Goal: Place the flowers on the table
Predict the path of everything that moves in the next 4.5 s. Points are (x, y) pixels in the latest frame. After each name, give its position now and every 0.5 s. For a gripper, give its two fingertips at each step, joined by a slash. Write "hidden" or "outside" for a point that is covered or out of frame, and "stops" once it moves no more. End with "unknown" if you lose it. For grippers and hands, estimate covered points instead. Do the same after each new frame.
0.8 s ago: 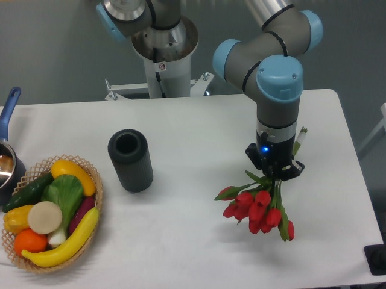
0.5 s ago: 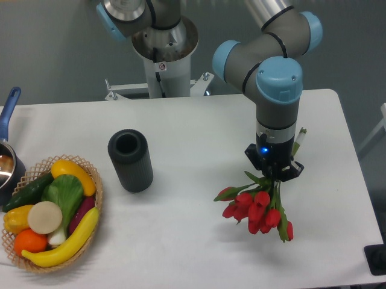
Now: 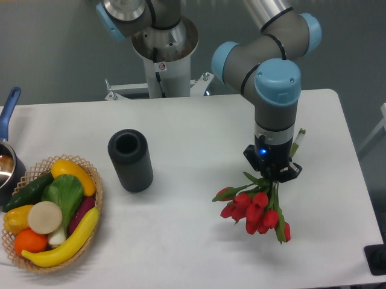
red tulip bouquet: (264, 195) (257, 202) (249, 208) (242, 211) (240, 213) stops
gripper: (273, 185)/(267, 182) (269, 190)/(264, 188) (257, 200)/(252, 198) (251, 204)/(246, 201) (249, 206)/(242, 202) (259, 209)/(232, 194) (265, 209)/(235, 193) (275, 201)/(244, 186) (275, 198)/(244, 184) (283, 185)/(251, 169)

